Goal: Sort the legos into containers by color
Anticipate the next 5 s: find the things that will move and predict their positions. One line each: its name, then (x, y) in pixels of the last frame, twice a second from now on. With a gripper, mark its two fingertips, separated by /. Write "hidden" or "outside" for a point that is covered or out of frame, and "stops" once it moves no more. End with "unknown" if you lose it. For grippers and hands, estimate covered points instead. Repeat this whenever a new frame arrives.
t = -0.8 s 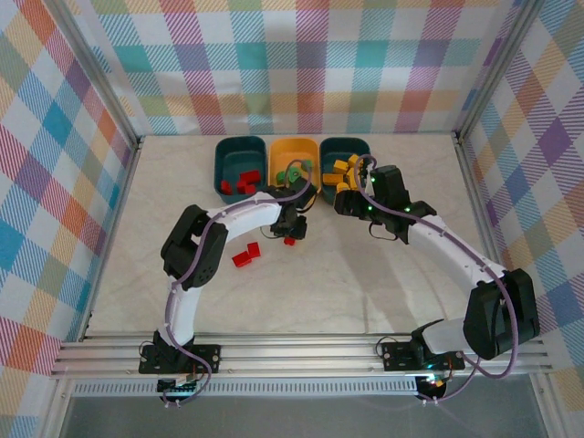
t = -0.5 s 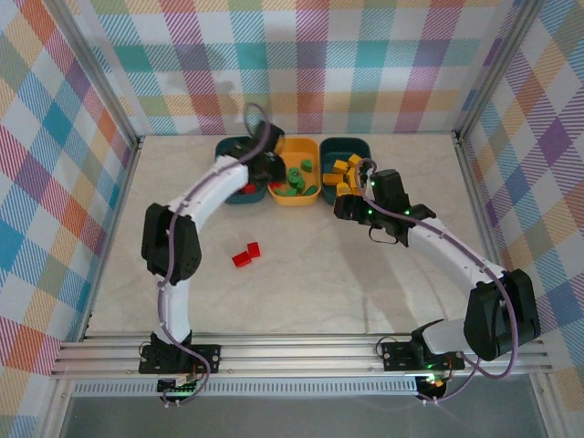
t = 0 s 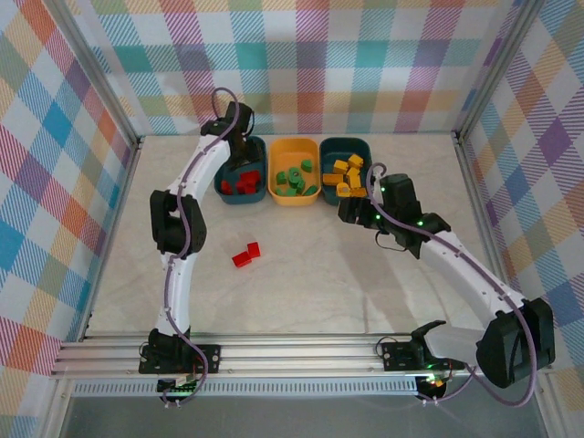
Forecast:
large red lego brick: (242, 259) (242, 259) (242, 259) (245, 263) (251, 273) (254, 281) (256, 269) (242, 207) (236, 169) (241, 171) (245, 172)
robot's left gripper: (238, 163)/(254, 158) (238, 218)/(261, 212) (234, 245)/(261, 240) (244, 251)/(269, 248) (251, 264)/(276, 262) (253, 277)/(269, 277) (255, 277)/(263, 278) (243, 181)/(251, 179) (232, 166)/(252, 161) (246, 231)/(269, 225) (248, 254)/(262, 251)
robot's right gripper: (342, 207)/(363, 210) (332, 215)/(352, 216) (323, 225)/(344, 226) (324, 225)/(345, 226) (324, 225)/(345, 226) (324, 228)/(345, 229) (324, 228)/(345, 229) (325, 230)/(345, 231) (331, 232)/(353, 233) (329, 234)/(351, 235) (327, 236)/(348, 237)

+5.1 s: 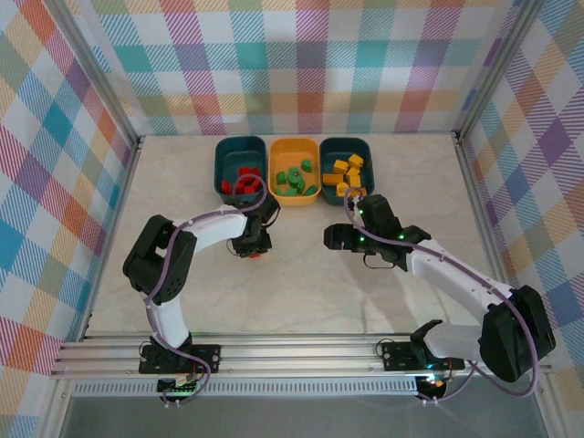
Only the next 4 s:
small red lego brick: (254, 251) hidden hidden (259, 166) stops
robot's left gripper: (251, 253)/(258, 251) (249, 179)/(257, 176) (244, 170)/(256, 165) (214, 165)/(245, 152) (185, 210)/(216, 196) (189, 213)/(221, 213) (178, 218)/(209, 213) stops
robot's right gripper: (327, 237)/(348, 238) (327, 237)/(348, 238) (335, 238)/(357, 239) (330, 233)/(359, 232) (318, 200)/(347, 196) (356, 221)/(387, 208) (377, 224)/(409, 218) (389, 206)/(420, 206) (386, 208)/(416, 208)

